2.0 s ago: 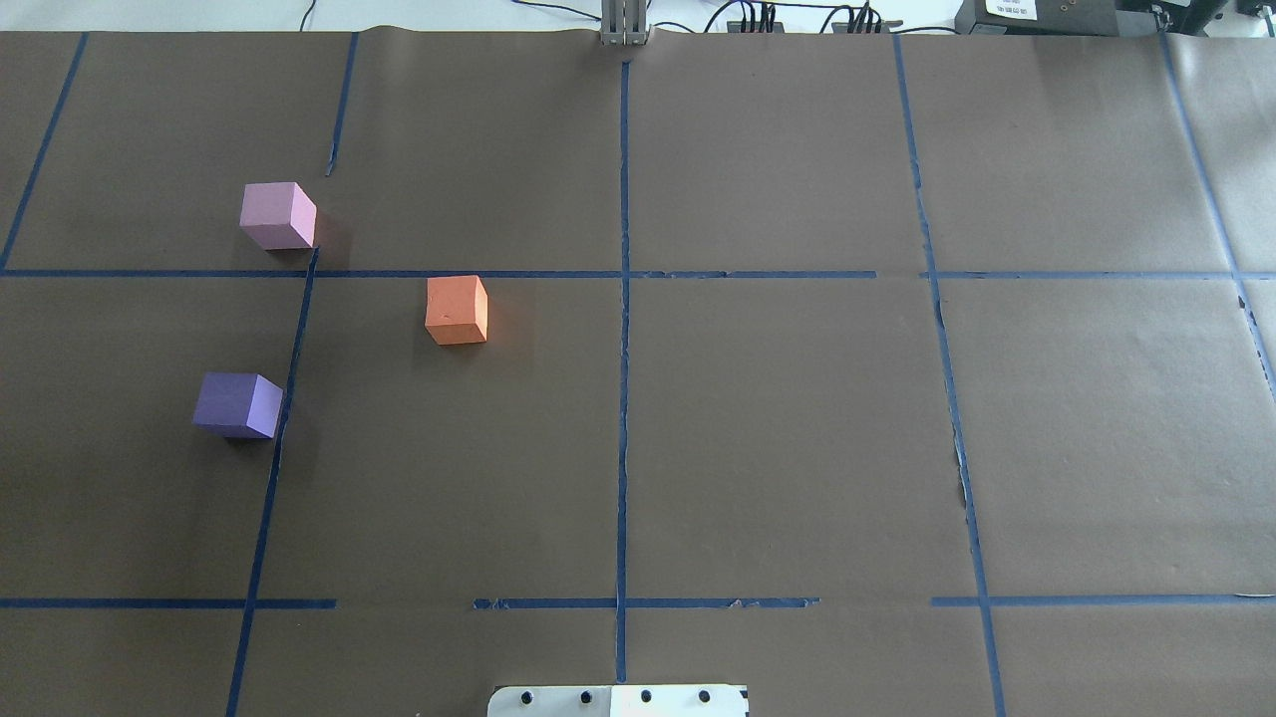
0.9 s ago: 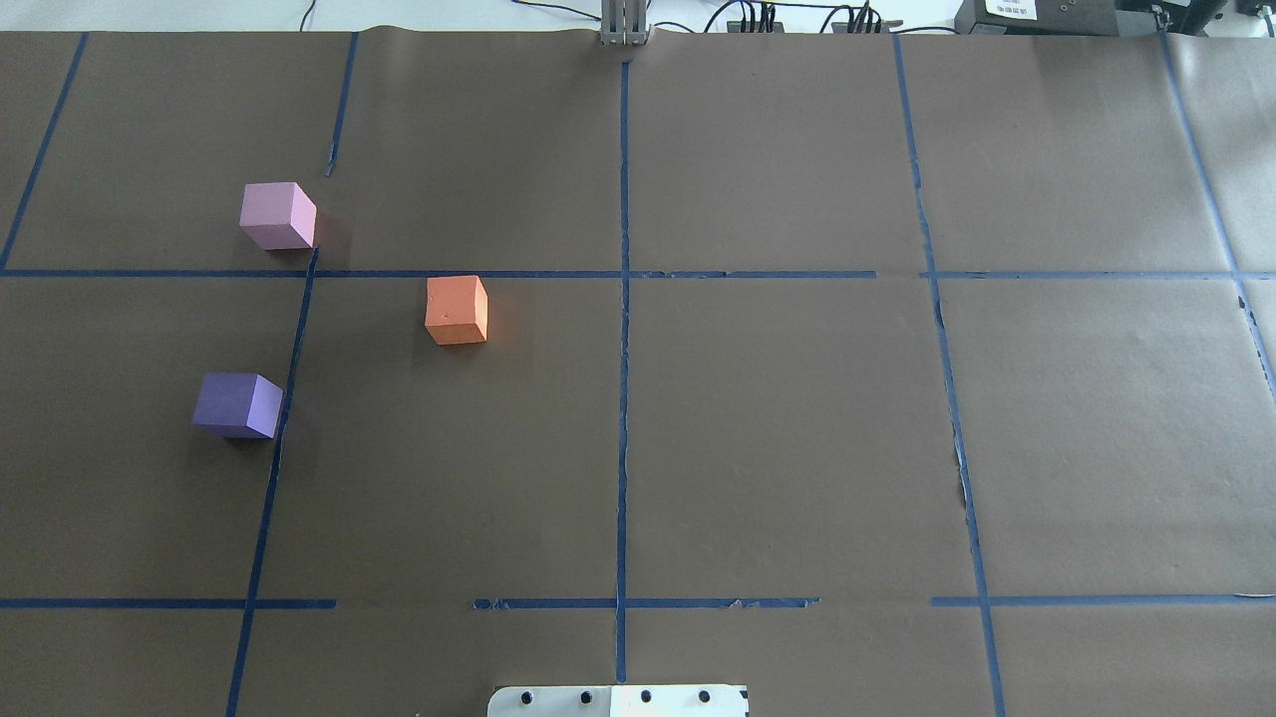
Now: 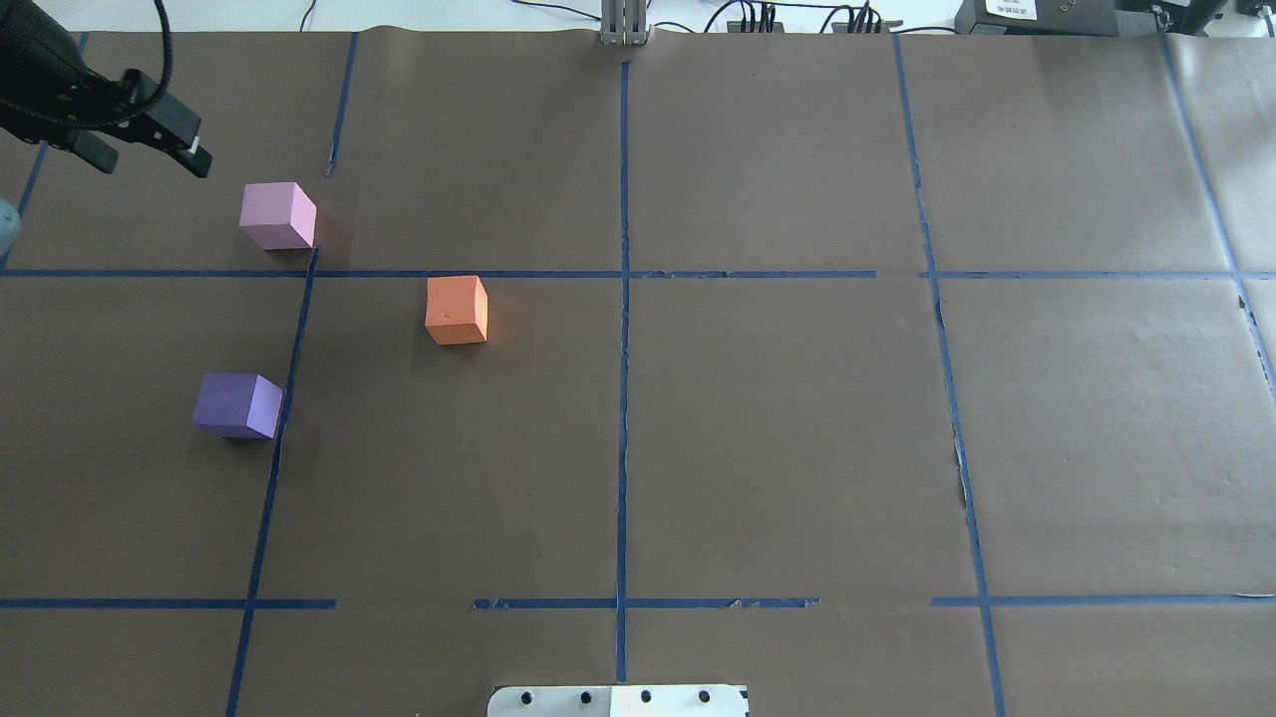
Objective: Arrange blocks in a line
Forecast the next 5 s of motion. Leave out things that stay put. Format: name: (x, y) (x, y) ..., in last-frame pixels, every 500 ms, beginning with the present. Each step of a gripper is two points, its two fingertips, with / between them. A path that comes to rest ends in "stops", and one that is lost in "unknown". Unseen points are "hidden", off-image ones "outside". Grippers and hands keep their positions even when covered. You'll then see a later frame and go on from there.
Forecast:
orange block: (457, 311) (457, 311) (457, 311) (457, 311) (457, 311) (457, 311) (441, 303) (390, 277) (340, 251) (303, 254) (277, 276)
robot's left gripper: (122, 166)/(209, 172) (259, 214)/(347, 222) (353, 270)/(437, 276) (398, 292)/(474, 297) (411, 300)/(484, 303) (417, 310)/(489, 310) (428, 314)/(485, 314) (421, 278)/(462, 278) (351, 245)/(397, 246) (253, 254)/(296, 259) (241, 284)/(283, 284)

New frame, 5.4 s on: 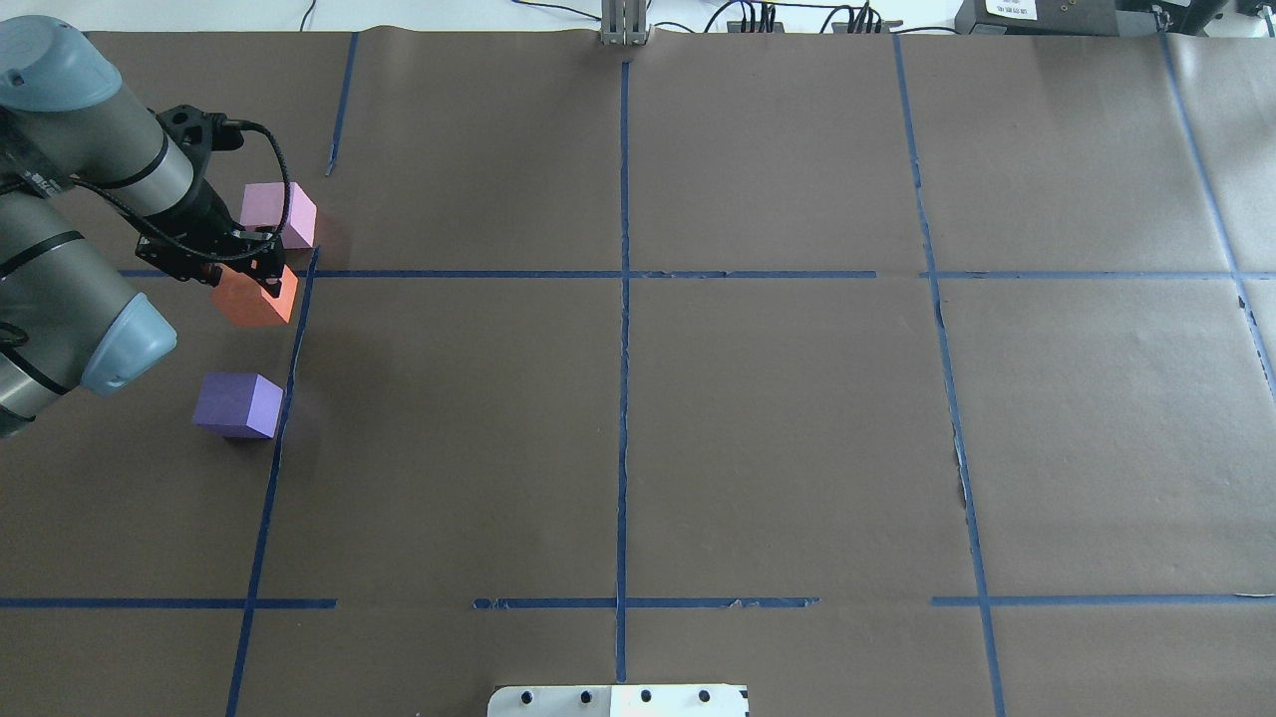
orange block: (255, 295) (250, 296) (245, 298) (241, 302) (243, 307) (252, 312) (259, 319) stops
robot's left gripper: (235, 293)/(276, 293) (231, 298)/(270, 298) (224, 298)/(264, 298) (222, 302)/(262, 302) (220, 306)/(259, 306) (232, 313)/(271, 312) (232, 315)/(279, 315) (217, 308)/(287, 309) (193, 261)/(272, 264) (78, 169)/(162, 189) outside

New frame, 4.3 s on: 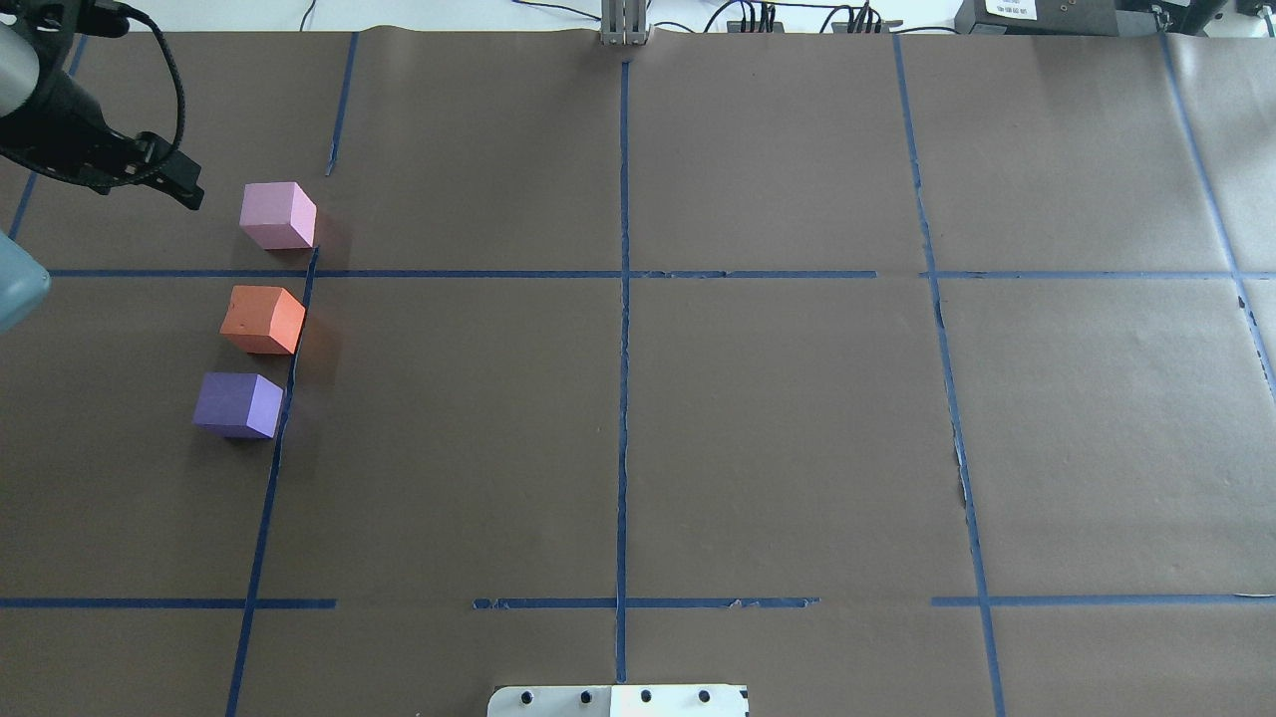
robot's left gripper: (116, 190)/(200, 205) outside/(23, 156) outside outside outside outside outside outside stops

